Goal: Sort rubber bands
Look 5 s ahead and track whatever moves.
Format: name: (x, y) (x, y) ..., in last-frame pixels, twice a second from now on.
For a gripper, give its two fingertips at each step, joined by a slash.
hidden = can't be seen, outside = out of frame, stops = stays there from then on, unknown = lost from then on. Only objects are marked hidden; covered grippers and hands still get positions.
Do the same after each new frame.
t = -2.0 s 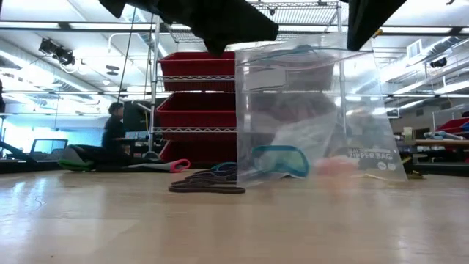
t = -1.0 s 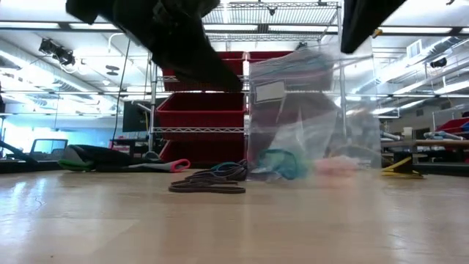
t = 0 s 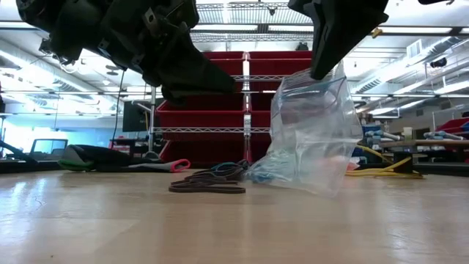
teal rubber band 2: (226, 168) (226, 168) (226, 168) (226, 168) (226, 169) (218, 143) (209, 112) (213, 90) (245, 68) (282, 55) (303, 69)
robot's left gripper: (234, 89)/(234, 84) (222, 124)/(223, 124) (212, 154)/(212, 154) (207, 160)/(209, 160) (224, 183)/(225, 184) (217, 122)/(217, 122) (219, 105)/(219, 104) (223, 100)/(223, 100) (260, 16)/(260, 16) (301, 40)/(301, 40) (316, 71)/(316, 70)

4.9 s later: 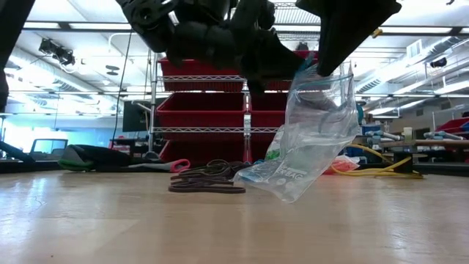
clear zipper bag with white label: (310, 136) (310, 136) (314, 136) (317, 136) (324, 139) (336, 145) (338, 148) (335, 148) (327, 148) (320, 149) (319, 150)
teal rubber band 1: (254, 176) (254, 176) (257, 176) (261, 177) (267, 178) (277, 182) (278, 184) (288, 184) (307, 184) (326, 183) (330, 183)
teal rubber band 2: (303, 72) (305, 58) (305, 92) (308, 118) (304, 135) (297, 145) (296, 149) (295, 150) (293, 150) stops
brown rubber band 1: (207, 188) (207, 188) (205, 188) (202, 189) (200, 189) (197, 190) stops
brown rubber band 2: (204, 181) (204, 181) (198, 181) (191, 182) (192, 182) (194, 181) (194, 181) (195, 181) stops
robot's left gripper: (317, 68)/(317, 68) (323, 49)/(323, 49) (320, 86)/(320, 86) (313, 101)/(314, 100) (299, 126)/(299, 125) (298, 129)/(298, 128) (296, 132)/(295, 132) (293, 137)/(291, 137) stops
robot's right gripper: (323, 74)/(323, 74) (323, 74)/(323, 74) (324, 74)/(324, 74) (326, 75)/(326, 75) (332, 77)/(332, 77) (332, 83)/(329, 83) (324, 81)/(325, 81) (333, 84)/(336, 80) (355, 89)/(363, 84) (393, 108)/(403, 106) (357, 48)/(360, 54)

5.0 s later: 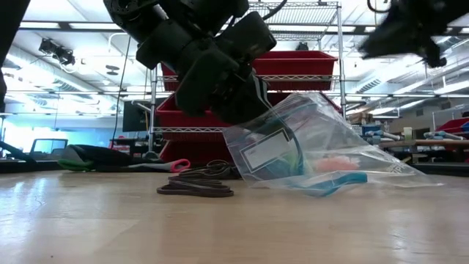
clear zipper bag with white label: (319, 150) (315, 164) (323, 168) (330, 172) (329, 179) (323, 179) (317, 179) (311, 178) (308, 178) (309, 177) (311, 176)
teal rubber band 1: (330, 183) (381, 188) (401, 191) (416, 193) (405, 190) (388, 189) (381, 189) (374, 188) (369, 188) (371, 188) (375, 189)
teal rubber band 2: (289, 150) (285, 166) (283, 166) (282, 167) (281, 174) (274, 174) (270, 174) (266, 174) (264, 174) (267, 172) (272, 170)
teal rubber band 3: (278, 166) (242, 174) (238, 176) (234, 178) (234, 179) (233, 179) (231, 179) stops
robot's left gripper: (292, 137)/(291, 138) (282, 149)/(280, 151) (256, 161)/(252, 162) (270, 134)/(266, 128) (263, 152)/(264, 139) (241, 176)/(246, 167) (258, 158)/(263, 144) (248, 160)/(253, 146) (246, 165)/(251, 151) (262, 152)/(267, 136) (267, 173)/(274, 160)
robot's right gripper: (357, 48)/(360, 54) (313, 74)/(315, 79) (304, 90)/(305, 94) (338, 106)/(335, 111) (349, 200)/(346, 199) (337, 189)/(335, 188) (329, 186)/(327, 185) (327, 186)/(326, 185) (326, 185)/(325, 184) (324, 184)/(324, 183) (320, 182)/(320, 181)

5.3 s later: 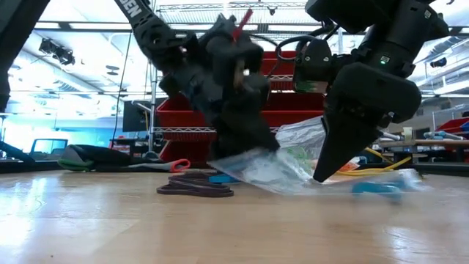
clear zipper bag with white label: (311, 176) (269, 137) (248, 116) (254, 111) (256, 122) (256, 124) (249, 122) (243, 119) (248, 119) (252, 118) (263, 116)
teal rubber band 1: (378, 189) (269, 167) (218, 156) (224, 153) (223, 161) (222, 161) (218, 156) (205, 152) (213, 158) (219, 159) (227, 158)
teal rubber band 2: (274, 170) (258, 122) (251, 99) (256, 100) (262, 114) (261, 117) (251, 122) (232, 132) (239, 139) (244, 142) (261, 142)
brown rubber band 1: (196, 191) (179, 190) (171, 189) stops
brown rubber band 2: (198, 183) (191, 182) (188, 181) stops
robot's left gripper: (276, 157)/(278, 151) (238, 117)/(238, 117) (244, 62)/(244, 62) (247, 60)/(247, 60) (250, 72)/(250, 72) (252, 76)/(252, 76) (260, 67)/(260, 67) (250, 69)/(250, 69) (250, 67)/(250, 67) (259, 62)/(259, 62) (258, 62)/(258, 62)
robot's right gripper: (318, 181)/(318, 180) (303, 123)/(304, 124) (299, 15)/(303, 31) (283, 54)/(290, 69) (274, 51)/(282, 68) (278, 55)/(286, 72) (290, 93)/(295, 102) (288, 88)/(288, 88) (283, 77)/(287, 85) (282, 72)/(288, 85) (298, 95)/(298, 95)

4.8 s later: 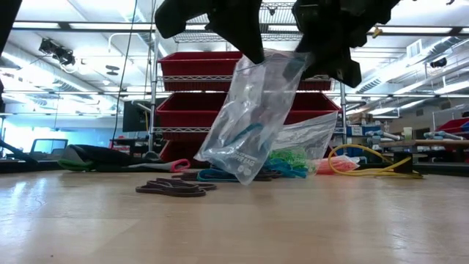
clear zipper bag with white label: (254, 116) (291, 114) (292, 113) (286, 114) (280, 116) (285, 104) (290, 85) (311, 89) (318, 87) (314, 85) (313, 84)
teal rubber band 1: (220, 155) (246, 169) (249, 173) (248, 171) (248, 168) (251, 153) (266, 129) (293, 136) (295, 135) (290, 133) (289, 133)
teal rubber band 2: (245, 139) (307, 147) (308, 154) (297, 158) (287, 162) (297, 153) (311, 128) (336, 130) (340, 128) (336, 129) (335, 128)
robot's left gripper: (260, 61)/(260, 61) (276, 47)/(276, 47) (279, 48)/(279, 48) (277, 53)/(277, 53) (277, 51)/(277, 51) (278, 39)/(272, 38) (281, 46)/(275, 45) (241, 48)/(236, 47) (199, 111)/(194, 110) (207, 164)/(205, 166) (211, 179)/(211, 180)
robot's right gripper: (286, 79)/(287, 81) (286, 87)/(286, 87) (289, 70)/(292, 74) (301, 64)/(311, 90) (299, 79)/(299, 81) (308, 89)/(308, 89) (303, 55)/(303, 55) (322, 58)/(322, 58) (325, 55)/(325, 55) stops

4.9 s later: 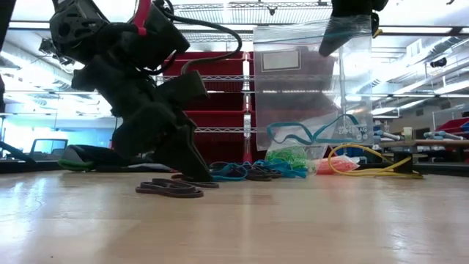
clear zipper bag with white label: (313, 84) (313, 85) (313, 84) (300, 113) (297, 112) (293, 110) (295, 109) (318, 107) (325, 105) (323, 105) (321, 105)
teal rubber band 1: (289, 133) (289, 133) (289, 133) (279, 163) (277, 160) (275, 157) (277, 155) (295, 159) (300, 160) (296, 159) (292, 157)
teal rubber band 2: (335, 128) (336, 129) (335, 128) (330, 158) (326, 155) (323, 152) (324, 151) (344, 155) (350, 156) (348, 155) (345, 154)
teal rubber band 3: (225, 172) (220, 139) hidden hidden hidden hidden (286, 158) (307, 160) (313, 161) (310, 159) (307, 158)
robot's left gripper: (209, 183)/(209, 184) (215, 124)/(215, 124) (229, 1)/(229, 1) outside (270, 50)/(270, 50) (270, 49)/(270, 49) (261, 51)/(261, 45) (236, 91)/(236, 91) (240, 141)/(239, 141) (246, 153)/(246, 154) (248, 157)/(248, 158)
robot's right gripper: (322, 54)/(322, 54) (323, 55)/(323, 55) (322, 54)/(322, 54) (307, 80)/(307, 80) (300, 73)/(300, 73) (299, 71)/(299, 71) (301, 72)/(301, 72) (330, 74)/(330, 74) (331, 70)/(331, 70) stops

